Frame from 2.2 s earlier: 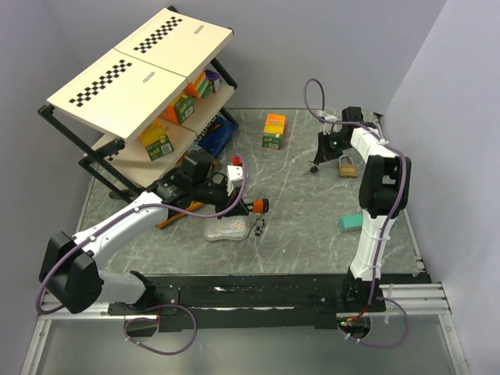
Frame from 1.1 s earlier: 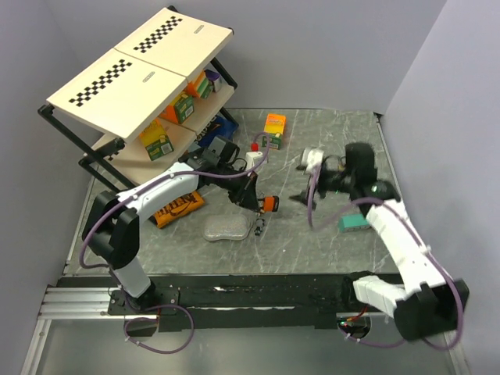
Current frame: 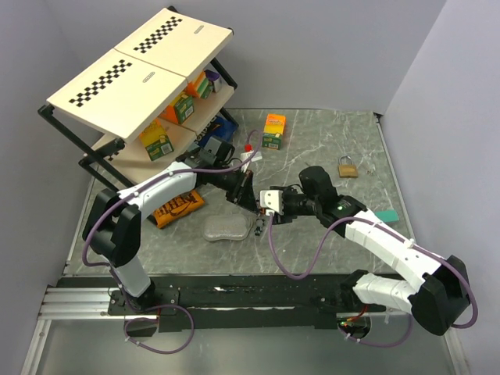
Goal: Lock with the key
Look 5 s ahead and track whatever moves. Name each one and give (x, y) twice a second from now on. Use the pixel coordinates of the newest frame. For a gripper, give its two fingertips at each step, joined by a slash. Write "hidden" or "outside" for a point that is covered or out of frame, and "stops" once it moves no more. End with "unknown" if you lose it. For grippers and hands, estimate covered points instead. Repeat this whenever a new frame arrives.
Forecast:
orange padlock: (266, 209) (273, 195) (296, 159) hidden hidden hidden (295, 170) stops
robot's left gripper: (259, 212)/(259, 212) (244, 200)/(254, 210) (226, 164)/(242, 186) (221, 154)/(239, 174) (220, 165)/(240, 181) (221, 173)/(241, 186) (227, 186)/(245, 195) (247, 202)/(262, 212) (255, 202)/(266, 210) (259, 206)/(268, 211) (265, 209)/(271, 213)
robot's right gripper: (267, 214)/(266, 197) (277, 200)/(280, 186) (293, 164)/(303, 161) (291, 177)/(303, 177) (289, 171)/(301, 172) (285, 167)/(304, 169) (286, 153)/(307, 151) (296, 152)/(322, 141) (303, 180)/(327, 167) (306, 182)/(331, 169) (301, 187)/(325, 175)

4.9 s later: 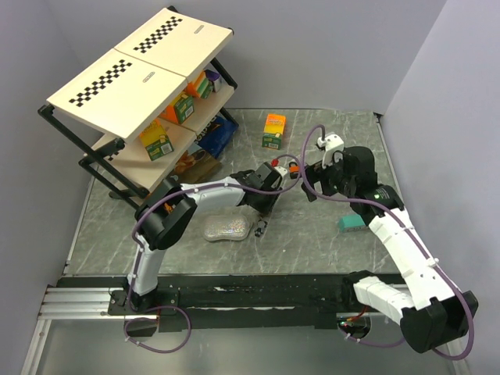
small long-shackle brass padlock: hidden (277, 173) (275, 157) (273, 145) (273, 143) (274, 140) (277, 145) (283, 164) (275, 189) (273, 198) (274, 198)
key with figurine keychain: (261, 227) (269, 202) (271, 176) (267, 166) (268, 165) (270, 160) (278, 161) (290, 179) (292, 203) (289, 208) (287, 210)
robot's left gripper: (264, 208)/(270, 212) (276, 186)/(283, 188) (272, 154)/(278, 152) (269, 143)/(274, 141) (267, 142)/(272, 139) (268, 141)/(273, 138) (268, 141)/(273, 136) (256, 155)/(271, 162) (254, 184)/(254, 202) (262, 197)/(261, 203) (258, 200)/(258, 200)
robot's right gripper: (303, 185)/(327, 173) (300, 185)/(323, 177) (290, 164)/(308, 160) (271, 159)/(288, 156) (270, 153)/(286, 150) (268, 146)/(280, 144) (272, 144)/(272, 144) (291, 157)/(292, 155) (284, 192)/(284, 190) (281, 201)/(281, 199) (280, 203)/(282, 187)

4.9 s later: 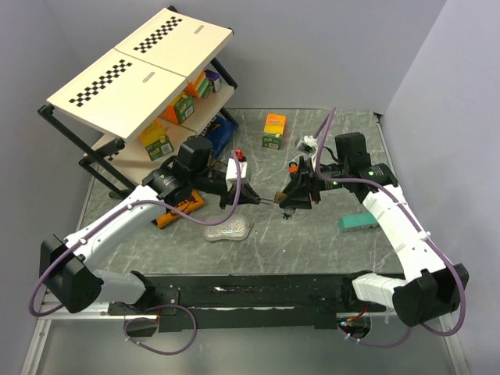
small long-shackle brass padlock: (273, 199) (274, 195) (274, 193) (273, 194) (272, 192) (271, 191) (267, 189) (265, 188) (264, 187) (260, 185) (260, 187)
key with figurine keychain: (287, 210) (286, 208) (287, 208) (290, 210) (289, 209) (285, 208) (280, 204) (276, 196) (275, 199) (284, 202) (328, 192)
robot's left gripper: (260, 201)/(260, 201) (260, 195)/(260, 195) (261, 194)/(261, 194) (262, 193)/(262, 193) (264, 193)/(264, 193) (265, 191)/(265, 191) (255, 187)/(255, 187) (255, 187)/(255, 187) (255, 185)/(255, 185) (251, 184)/(251, 184) (249, 184)/(249, 184)
robot's right gripper: (279, 204)/(280, 195) (285, 201)/(288, 181) (279, 207)/(279, 189) (277, 198)/(277, 197) (274, 199)/(274, 195) (272, 197)/(272, 194) (281, 199)/(282, 186) (278, 199)/(279, 187) (276, 193)/(276, 191) (283, 197)/(283, 196) (326, 182)/(327, 182)

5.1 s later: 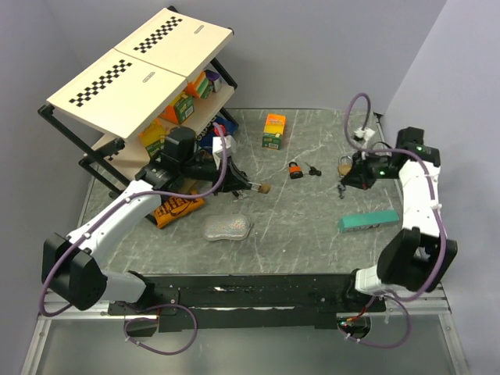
small long-shackle brass padlock: (260, 187) (264, 193) (263, 196) (264, 197) (279, 191) (281, 192) (283, 190) (300, 191) (340, 195) (351, 194) (351, 196)
key with figurine keychain: (341, 188) (372, 198) (374, 197) (368, 195) (368, 195) hidden hidden hidden (368, 195) stops
robot's left gripper: (251, 186)/(251, 186) (256, 191)/(256, 191) (255, 195)/(255, 195) (256, 196)/(256, 196) (274, 188)/(274, 188) (275, 189)/(275, 189) (276, 189)/(276, 189) (263, 184)/(275, 189) (242, 157)/(261, 170) (236, 158)/(254, 171) (231, 170)/(250, 182)
robot's right gripper: (341, 182)/(341, 181) (372, 191)/(372, 191) (373, 190)/(374, 189) (367, 186)/(380, 182) (312, 182)/(326, 160) (282, 204)/(287, 178) (280, 196)/(282, 187) (298, 192)/(302, 184) (339, 197)/(346, 195) (347, 195)/(354, 194) (345, 198)/(356, 197)

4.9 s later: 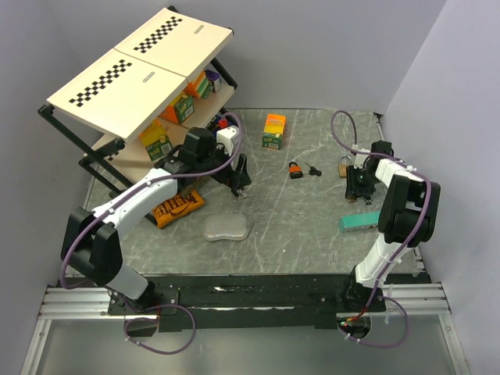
yellow padlock: (238, 183) (238, 183) (238, 183) (238, 183) (238, 183) (257, 149) (268, 138) (274, 134) (273, 132) (271, 129) (270, 127)
robot's left gripper: (232, 169)/(250, 181) (229, 172)/(250, 180) (228, 174)/(249, 175) (224, 185)/(245, 185) (231, 185)/(241, 185) (251, 157)/(262, 154) (265, 146)/(269, 138) (268, 144)/(274, 134) (267, 143)/(273, 133) (266, 138)/(271, 128) (265, 138)/(270, 128)
robot's right gripper: (347, 197)/(355, 196) (339, 194)/(360, 194) (339, 174)/(362, 171) (330, 172)/(353, 167) (327, 169)/(349, 165) (309, 161)/(326, 157) (287, 149)/(307, 139) (269, 147)/(291, 140) (263, 140)/(284, 135) (260, 136)/(277, 133) (261, 136)/(268, 135)

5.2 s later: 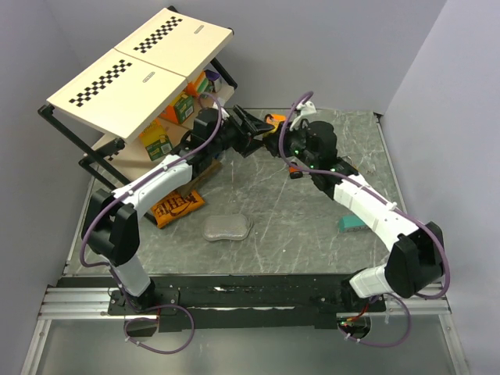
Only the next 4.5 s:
yellow padlock: (271, 128) (292, 152) (298, 181) (292, 187) (288, 191) (286, 193) (285, 196) stops
robot's left gripper: (264, 142)/(272, 126) (261, 151)/(269, 151) (257, 163)/(260, 174) (262, 191)/(264, 191) (271, 201)/(271, 201) (273, 199)/(273, 199) (272, 209)/(272, 209) stops
robot's right gripper: (265, 138)/(273, 136) (289, 163)/(295, 156) (303, 189)/(306, 178) (299, 189)/(299, 183) (294, 192)/(293, 187) (292, 194)/(291, 190) (290, 196)/(289, 191) stops

